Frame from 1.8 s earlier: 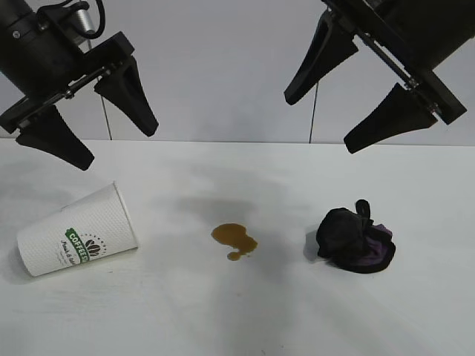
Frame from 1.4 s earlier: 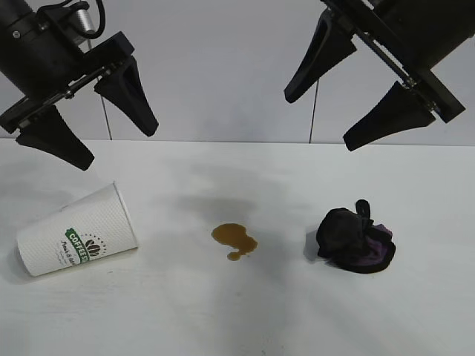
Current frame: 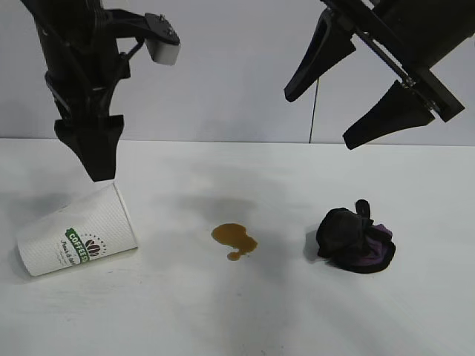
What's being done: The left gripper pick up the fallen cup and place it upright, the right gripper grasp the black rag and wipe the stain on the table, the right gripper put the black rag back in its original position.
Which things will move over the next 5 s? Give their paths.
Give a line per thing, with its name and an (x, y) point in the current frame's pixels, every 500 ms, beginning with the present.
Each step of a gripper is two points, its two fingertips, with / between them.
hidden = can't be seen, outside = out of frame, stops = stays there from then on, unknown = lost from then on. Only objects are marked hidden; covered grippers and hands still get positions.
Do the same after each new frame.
white paper coffee cup: (79, 232) (78, 232) (77, 232) (77, 225) (103, 172) (118, 114) (118, 132) (114, 160) (105, 193) (104, 198) (97, 203)
robot's left gripper: (103, 163)/(102, 195) (109, 207)/(109, 238) (114, 221)/(114, 252) (112, 215)/(112, 240) (124, 95)/(140, 106) (127, 90)/(134, 89) (125, 116)/(133, 124) (116, 148)/(126, 164) (111, 174)/(120, 192) (113, 174)/(123, 194) (108, 181)/(120, 205)
robot's right gripper: (298, 110)/(336, 139) (302, 113)/(340, 140) (303, 113)/(341, 140) (303, 113)/(341, 139) (303, 113)/(341, 139) (303, 111)/(341, 137) (303, 109)/(340, 135) (303, 109)/(340, 135) (303, 108)/(340, 134) stops

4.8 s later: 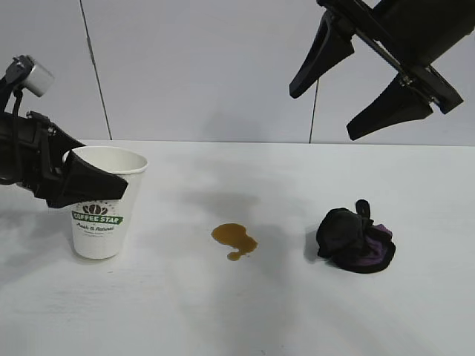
white paper coffee cup: (103, 200) (91, 205) stops
robot's left gripper: (110, 174)/(122, 198) (103, 195)/(114, 219) (60, 221)/(71, 247) outside outside stops
robot's right gripper: (305, 106)/(342, 130) (305, 106)/(342, 130) (305, 106)/(342, 130) (306, 106)/(343, 131) (306, 106)/(343, 131) (306, 106)/(343, 130) (309, 108)/(346, 132) (312, 113)/(350, 134) (317, 120)/(355, 141) (363, 161)/(403, 168) (349, 229)/(387, 234)

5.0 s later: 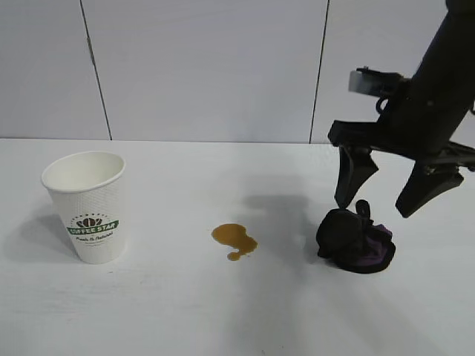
black and purple rag: (355, 240) (357, 240) (364, 240) (283, 184) (226, 194) (238, 229) (273, 230) (267, 224) (203, 219) (209, 224) (284, 203)
robot's right gripper: (349, 233)/(386, 237) (364, 240)/(373, 241) (338, 193)/(347, 196) (230, 173)/(240, 174) (225, 238)/(234, 238) (252, 239)/(261, 238) (298, 230)/(306, 230) (207, 239)/(216, 239) (208, 222)/(216, 222) (238, 219)/(246, 219) (311, 217)/(319, 218)

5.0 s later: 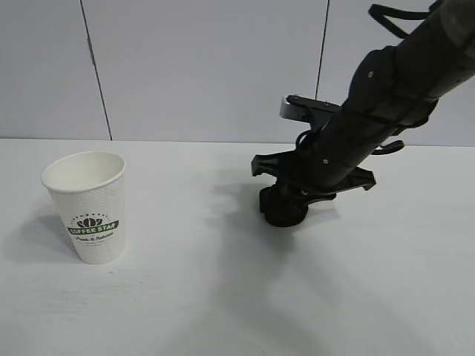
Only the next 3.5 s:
black and purple rag: (284, 203) (324, 224) (357, 227) (351, 243) stops
robot's right gripper: (311, 217)/(319, 218) (353, 217)/(362, 217) (346, 220)/(377, 218) (350, 162)/(386, 161) outside stops

